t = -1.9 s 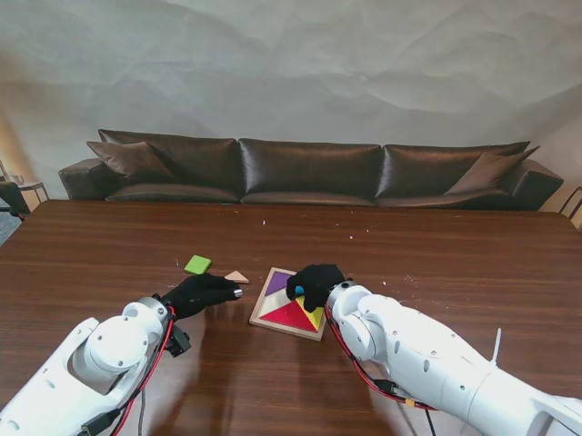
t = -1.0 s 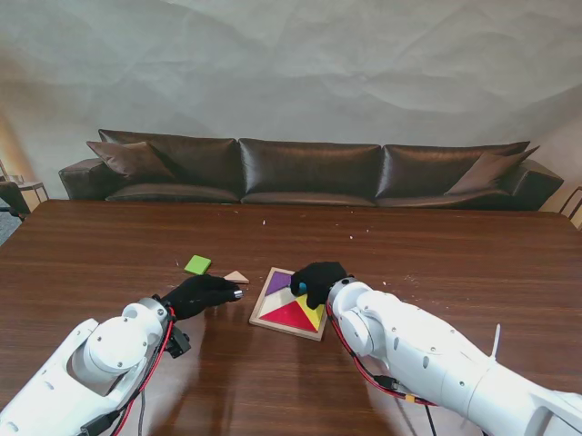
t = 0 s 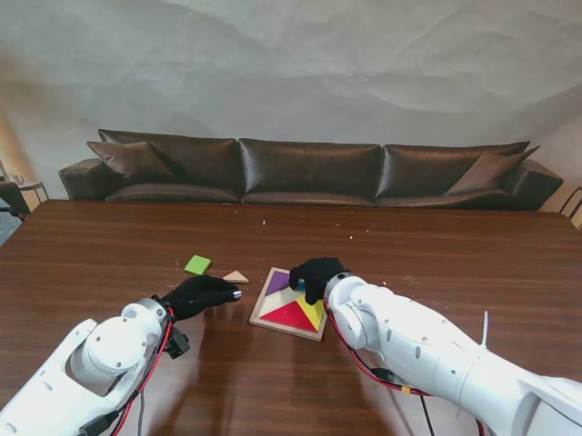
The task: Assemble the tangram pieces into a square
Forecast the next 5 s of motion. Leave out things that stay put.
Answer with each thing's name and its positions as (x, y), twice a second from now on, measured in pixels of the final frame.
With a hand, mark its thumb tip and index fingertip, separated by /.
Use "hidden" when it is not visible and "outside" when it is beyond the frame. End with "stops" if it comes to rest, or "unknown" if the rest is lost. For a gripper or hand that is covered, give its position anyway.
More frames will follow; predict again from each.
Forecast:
left robot hand: (239, 294)/(236, 287) (239, 295)/(236, 287) (240, 295)/(236, 287) (239, 294)/(235, 285) (237, 292)/(233, 283) (234, 281)/(233, 271) (207, 264)/(208, 252) (197, 268)/(204, 250) (187, 271)/(199, 249) (184, 273)/(201, 250) (185, 276)/(205, 255)
right robot hand: (311, 302)/(294, 287) (314, 300)/(298, 284) (317, 297)/(302, 281) (315, 289)/(302, 273) (305, 276)/(300, 263) (305, 282)/(303, 264) (313, 281)/(311, 262) (314, 281)/(312, 263) (316, 282)/(314, 264) (318, 282)/(317, 264) (320, 282)/(319, 264)

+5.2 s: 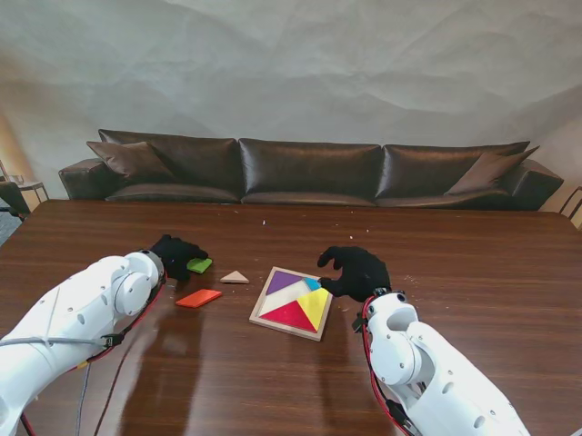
left robot hand: (185, 278)/(206, 256) (187, 277)/(208, 254) (188, 277)/(210, 253) (190, 278)/(211, 255) (191, 278)/(211, 258) (190, 277)/(207, 257) (191, 277)/(205, 257) (190, 278)/(202, 261) stops

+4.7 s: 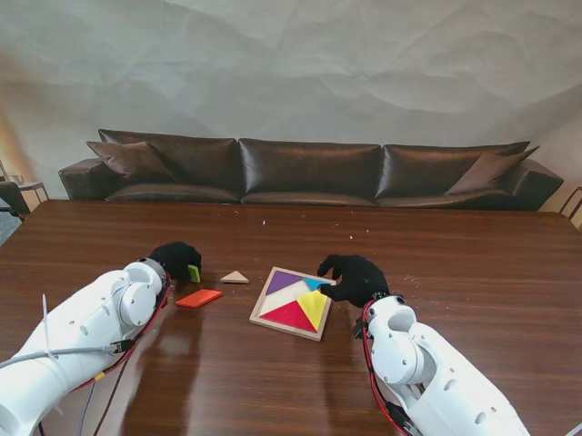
green square piece: (194, 273) (196, 269) (217, 264) (246, 265) (269, 268) (281, 273) (293, 286) stops
left robot hand: (187, 280)/(199, 267) (190, 277)/(202, 263) (209, 273)/(223, 260) (237, 272)/(253, 259) (259, 276)/(275, 262) (271, 282)/(286, 266) (282, 294)/(297, 279) (281, 297)/(296, 282) (284, 296)/(299, 278) (286, 293)/(300, 276) (290, 290)/(302, 275)
right robot hand: (320, 288)/(320, 273) (321, 288)/(321, 273) (323, 287)/(322, 273) (328, 284)/(328, 272) (331, 283)/(330, 273) (332, 283)/(332, 273) (334, 284)/(333, 273) stops

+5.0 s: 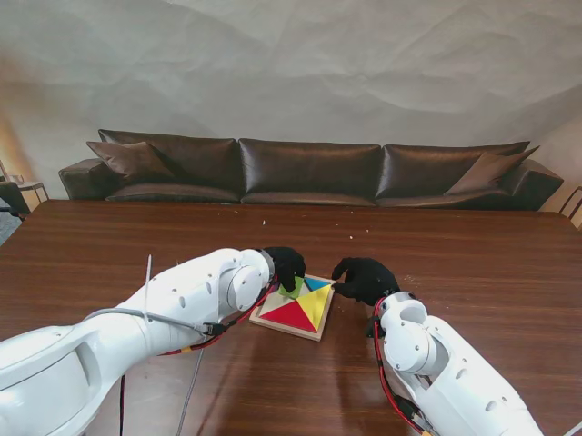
left robot hand: (290, 290)/(302, 275) (284, 287)/(294, 273) (278, 285)/(287, 272) (272, 283)/(279, 270) (275, 286)/(284, 271) (278, 286)/(287, 272) (279, 287)/(286, 272) (280, 287)/(285, 273) (282, 288)/(285, 274) (286, 288)/(289, 275) (290, 288)/(293, 275)

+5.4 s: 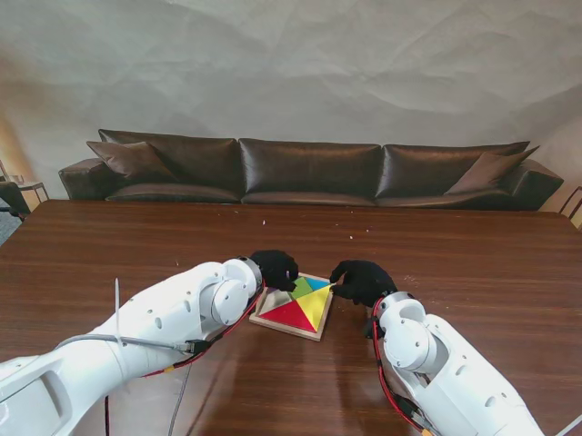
small tan triangle piece: hidden hidden hidden (235, 278) (235, 278) (235, 278) (235, 278) (235, 278) (239, 278) (243, 277) (246, 275)
left robot hand: (293, 288)/(296, 276) (283, 282)/(285, 271) (268, 280)/(268, 268) (253, 278)/(252, 263) (240, 276)/(241, 261) (241, 279)/(245, 263) (238, 282)/(246, 267) stops

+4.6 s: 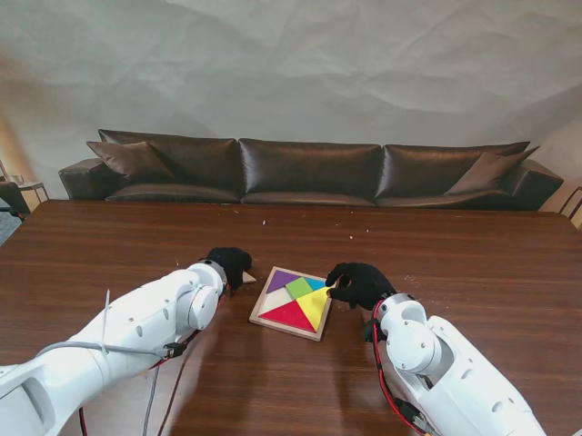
small tan triangle piece: (244, 277) (247, 275) (248, 275) (248, 277) (249, 280) (250, 280) (252, 281) (247, 287) (255, 281) (272, 285) (277, 292)
left robot hand: (238, 286)/(249, 268) (240, 284)/(249, 267) (242, 283)/(250, 267) (243, 283)/(250, 269) (243, 284)/(250, 272) (243, 285)/(251, 273) (244, 286)/(252, 273) (239, 291)/(249, 278) (246, 283)/(259, 272) (263, 285)/(277, 278) (269, 290)/(283, 289)

